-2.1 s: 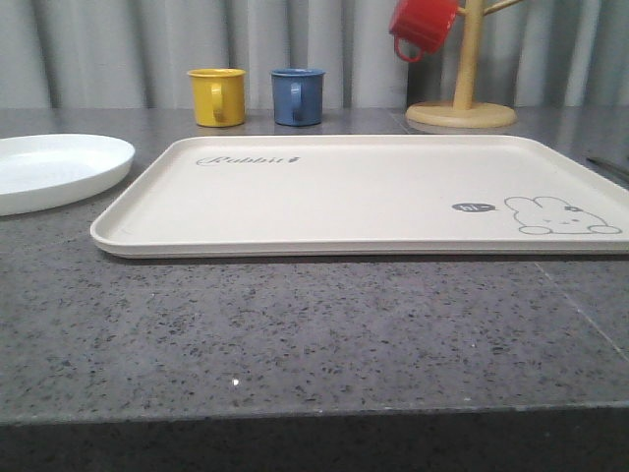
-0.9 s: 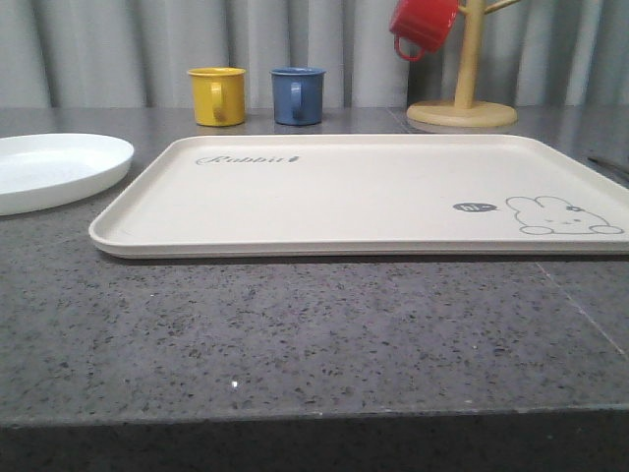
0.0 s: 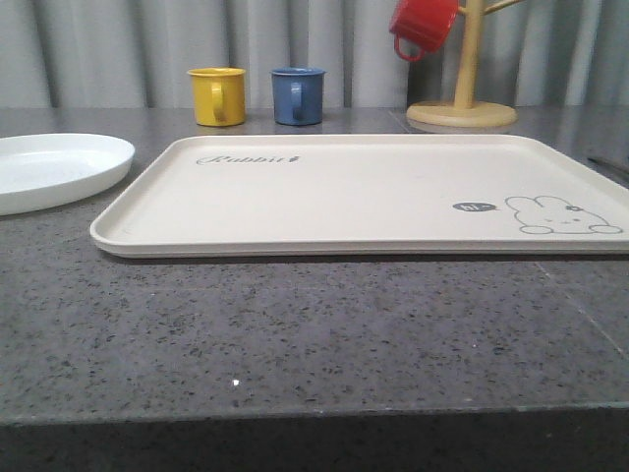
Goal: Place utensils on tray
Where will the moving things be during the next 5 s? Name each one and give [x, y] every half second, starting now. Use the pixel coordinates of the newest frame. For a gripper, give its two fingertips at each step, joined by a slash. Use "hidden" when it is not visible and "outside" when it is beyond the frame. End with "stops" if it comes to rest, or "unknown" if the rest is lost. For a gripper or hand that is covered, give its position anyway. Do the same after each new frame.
white plate: [30, 173] [30, 173] [30, 173] [30, 173] [38, 174] [89, 74] [233, 142] [265, 175] [277, 188] stops
left gripper: outside outside outside outside outside outside [154, 113]/[134, 122] [191, 145]/[167, 156] outside outside outside

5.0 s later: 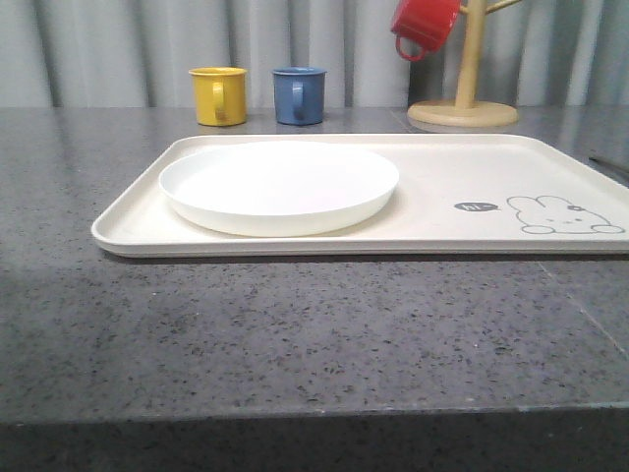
metal fork: [627, 182] [627, 182] [627, 182] [627, 181] [627, 171] [597, 140] [484, 159] [472, 171] [460, 184] [450, 194] [450, 194]
right gripper: outside outside outside [627, 172]/[627, 177] [627, 173]/[627, 177] [590, 144]/[599, 149] [469, 150]/[485, 155] [521, 136]/[536, 142] [572, 123]/[588, 129] [613, 112]/[627, 118] outside

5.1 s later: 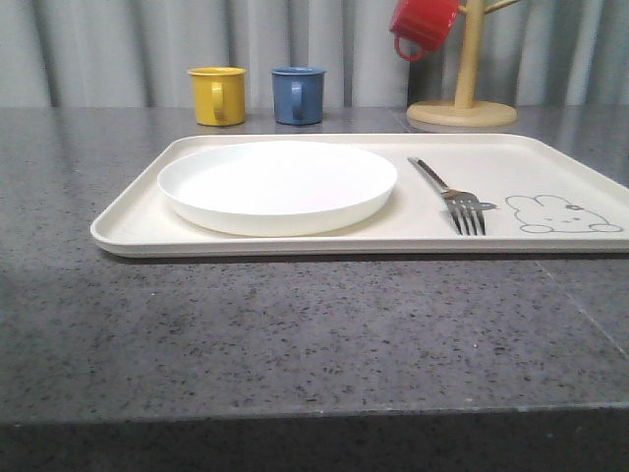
pair of metal chopsticks: hidden hidden hidden [565, 147] [502, 189] stops
right gripper: outside outside outside [565, 145]/[587, 152] [508, 185]/[535, 191] [526, 149]/[567, 154] outside outside outside outside [552, 137]/[568, 143]

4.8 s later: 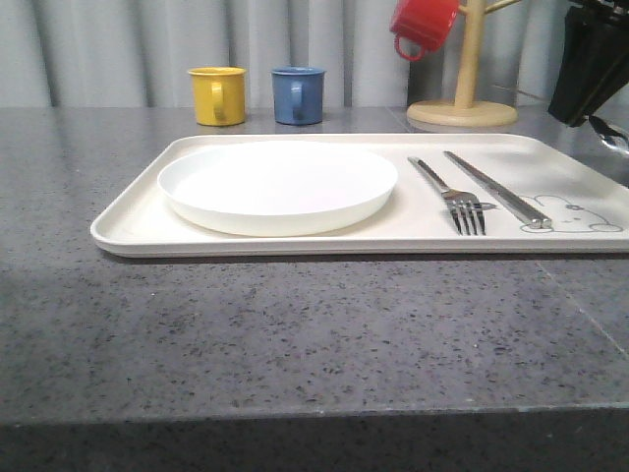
metal spoon: [580, 117] [566, 172] [558, 181] [552, 188] stops
right gripper: [557, 117]/[574, 124] [544, 168]/[559, 174] [532, 173]/[558, 178] [531, 165]/[567, 172] [601, 13]/[627, 18] outside outside outside outside outside outside

